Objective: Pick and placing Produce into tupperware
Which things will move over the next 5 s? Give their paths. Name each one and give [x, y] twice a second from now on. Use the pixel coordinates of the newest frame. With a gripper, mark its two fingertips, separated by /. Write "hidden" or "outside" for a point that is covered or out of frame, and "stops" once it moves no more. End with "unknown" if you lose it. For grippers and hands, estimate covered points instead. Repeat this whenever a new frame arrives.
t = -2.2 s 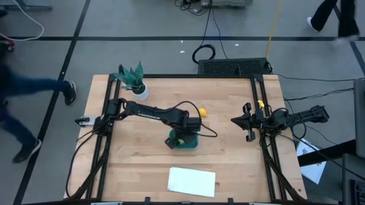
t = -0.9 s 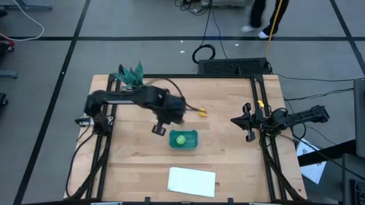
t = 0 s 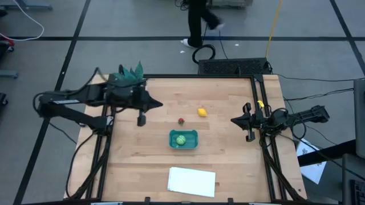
robot's left gripper: [163, 103]/[163, 103] [151, 104]/[151, 104] [151, 110]/[151, 110] [150, 114]/[150, 114] stops
robot's right gripper: [231, 120]/[231, 120] [231, 120]/[231, 120] [231, 120]/[231, 120] [229, 117]/[229, 117] [227, 116]/[227, 116] [223, 108]/[223, 108] [217, 98]/[217, 98] [207, 91]/[207, 91] [200, 90]/[200, 90] [200, 88]/[200, 88] [200, 95]/[200, 95]

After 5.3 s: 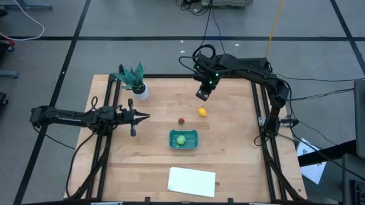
robot's right gripper: [202, 94]/[202, 94] [203, 97]/[203, 97] [201, 96]/[203, 95] [201, 100]/[206, 92] [201, 105]/[206, 95] [200, 108]/[205, 99] [201, 111]/[206, 102] [203, 114]/[208, 106] stops

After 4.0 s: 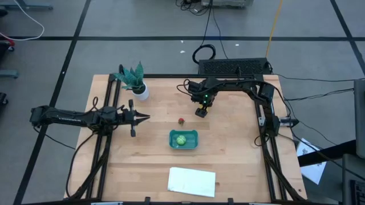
yellow lemon: [204, 110] [205, 110] [206, 109] [206, 109] [203, 105] [200, 101] [200, 97] [197, 99] [194, 99] [192, 102] [189, 110]
robot's right gripper: [202, 114]/[206, 106] [203, 114]/[207, 106] [204, 114]/[206, 106] [205, 113]/[207, 108] [204, 111]/[206, 106] [200, 106]/[201, 100] [198, 102]/[200, 96] [195, 104]/[197, 98] [194, 106]/[195, 100] [191, 105]/[193, 98] [189, 114]/[190, 107]

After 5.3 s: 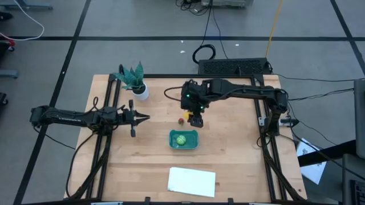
yellow lemon: [187, 116] [186, 124] [186, 128] [186, 132] [186, 134] [187, 135] [188, 136] [189, 138] stops
robot's right gripper: [188, 120]/[189, 113] [187, 129]/[187, 123] [186, 133]/[186, 127] [185, 136]/[185, 130] [185, 139]/[185, 133] [185, 139]/[185, 133] [187, 140]/[186, 133] [188, 142]/[186, 135] stops

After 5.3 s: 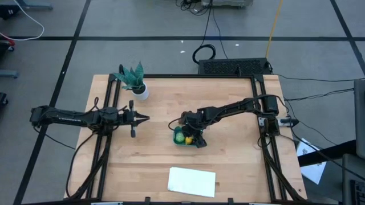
yellow lemon: [189, 140] [188, 136] [189, 137] [188, 136] [192, 134] stops
robot's right gripper: [190, 143]/[187, 136] [189, 137]/[186, 129] [189, 128]/[188, 126] [188, 125]/[188, 125] [201, 107]/[201, 107] [230, 99]/[230, 99] [244, 105]/[244, 105] [236, 111]/[236, 111] [231, 114]/[231, 114] [229, 116]/[229, 116] [228, 118]/[228, 118]

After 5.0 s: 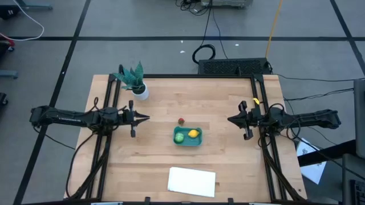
robot's left gripper: [150, 117]/[150, 118] [150, 113]/[150, 114] [154, 99]/[154, 100] [170, 97]/[170, 98] [180, 97]/[179, 98] [188, 102]/[188, 102] [189, 103]/[189, 103] [186, 100]/[184, 101] [186, 108]/[184, 109] [187, 115]/[180, 118] [189, 114]/[176, 120]

